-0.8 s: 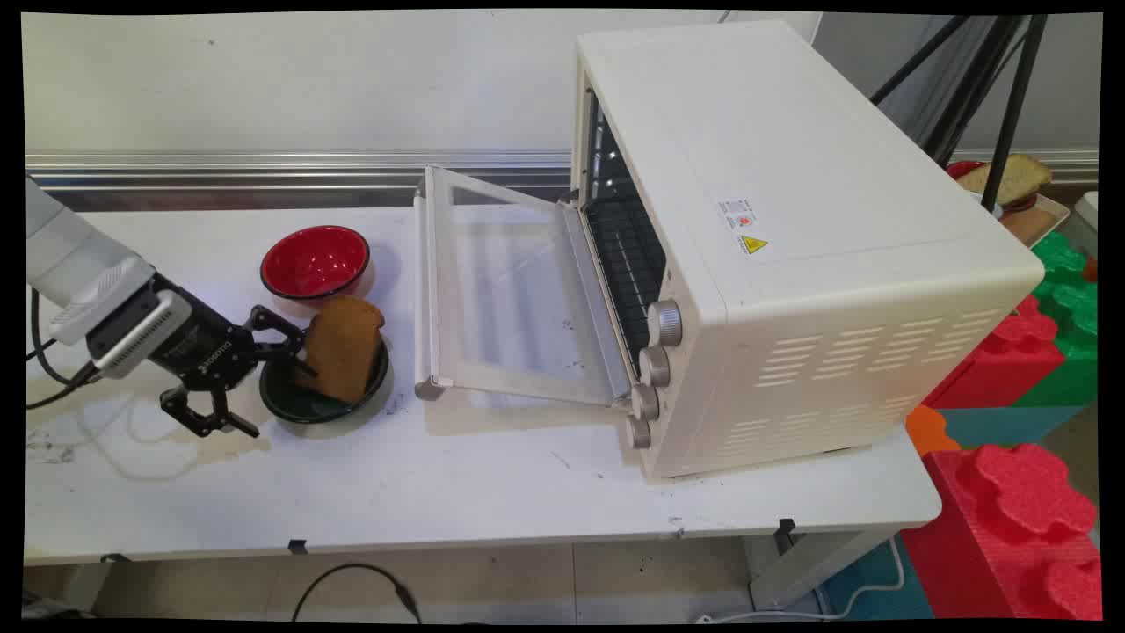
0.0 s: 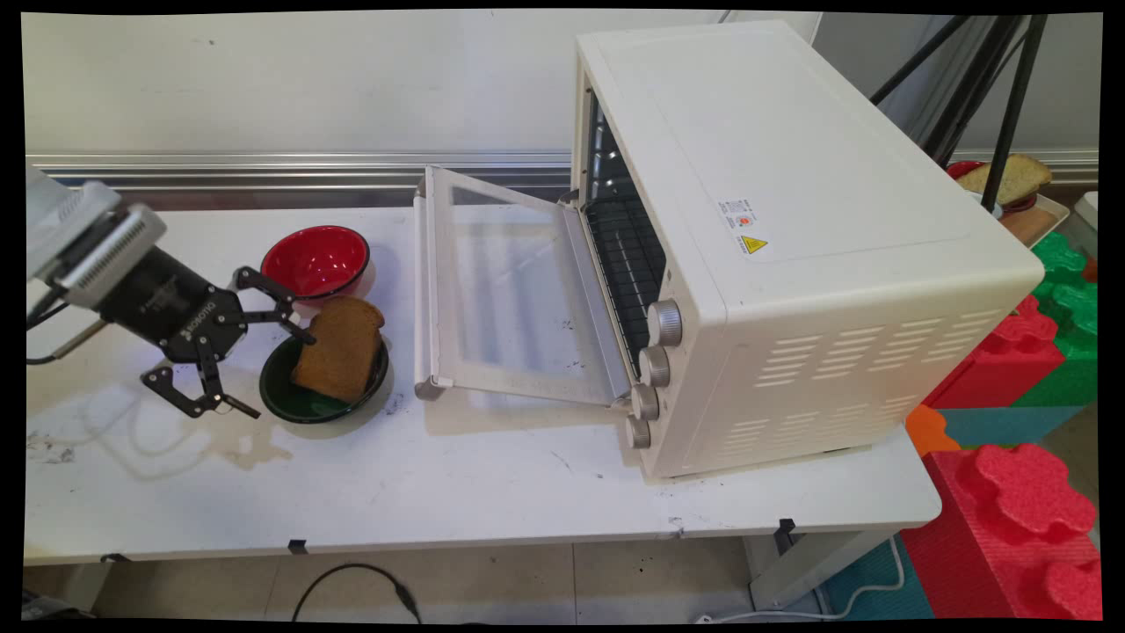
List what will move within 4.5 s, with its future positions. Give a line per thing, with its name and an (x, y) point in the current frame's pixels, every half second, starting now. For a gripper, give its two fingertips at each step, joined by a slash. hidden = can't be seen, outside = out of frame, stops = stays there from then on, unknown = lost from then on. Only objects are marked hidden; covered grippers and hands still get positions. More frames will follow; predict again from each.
toaster oven glass door: (510, 292) (510, 292) (510, 292) (510, 292) (510, 292) (510, 292) (510, 292) (511, 289) (520, 274) (526, 264)
black robot gripper: (313, 339)/(258, 415) (315, 320)/(264, 395) (319, 295)/(280, 368) (343, 269)/(322, 331) (375, 266)/(365, 320) (396, 269)/(390, 315) (413, 287)/(410, 302) (420, 277)/(416, 286) (440, 248)/(436, 257) (453, 229)/(450, 237)

